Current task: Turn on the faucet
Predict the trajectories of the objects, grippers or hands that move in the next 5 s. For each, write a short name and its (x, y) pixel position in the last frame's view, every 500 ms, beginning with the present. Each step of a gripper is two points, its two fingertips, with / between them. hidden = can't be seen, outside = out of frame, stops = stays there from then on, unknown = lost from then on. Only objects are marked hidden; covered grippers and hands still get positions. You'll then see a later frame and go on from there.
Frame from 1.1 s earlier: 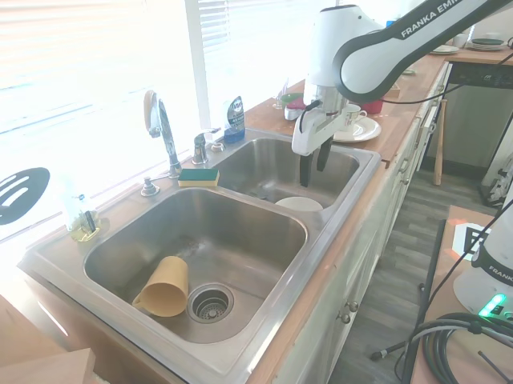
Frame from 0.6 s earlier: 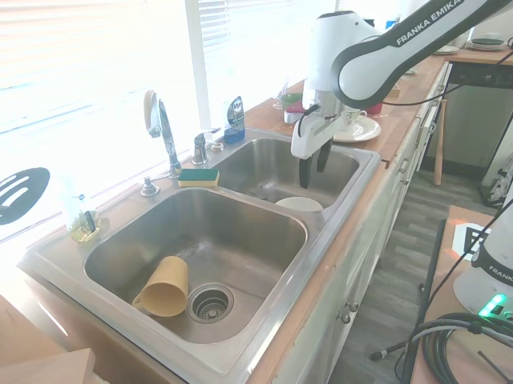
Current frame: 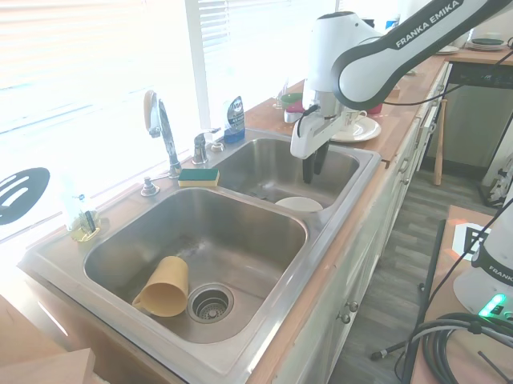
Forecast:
chrome faucet lever handle: (205, 134) (205, 134) (205, 134) (205, 134) (205, 133) (203, 131) (202, 130) (202, 129) (200, 128) (197, 127) (195, 126)
gripper: (319, 173)/(309, 184) (296, 172)/(292, 176) (253, 166)/(253, 166) (230, 163)/(230, 163) (219, 146)/(219, 146) (212, 137)/(212, 137) (217, 144)/(217, 144) (225, 154)/(225, 154) (208, 132)/(208, 132) (200, 124)/(200, 124) (197, 122)/(197, 122)

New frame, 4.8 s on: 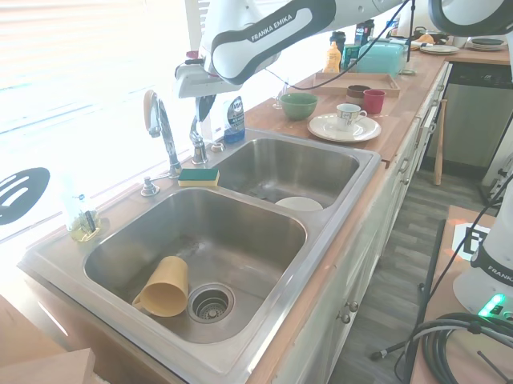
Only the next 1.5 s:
gripper: (197, 120)/(197, 120) (211, 144)/(211, 144) (259, 167)/(259, 167) (298, 177)/(298, 177)

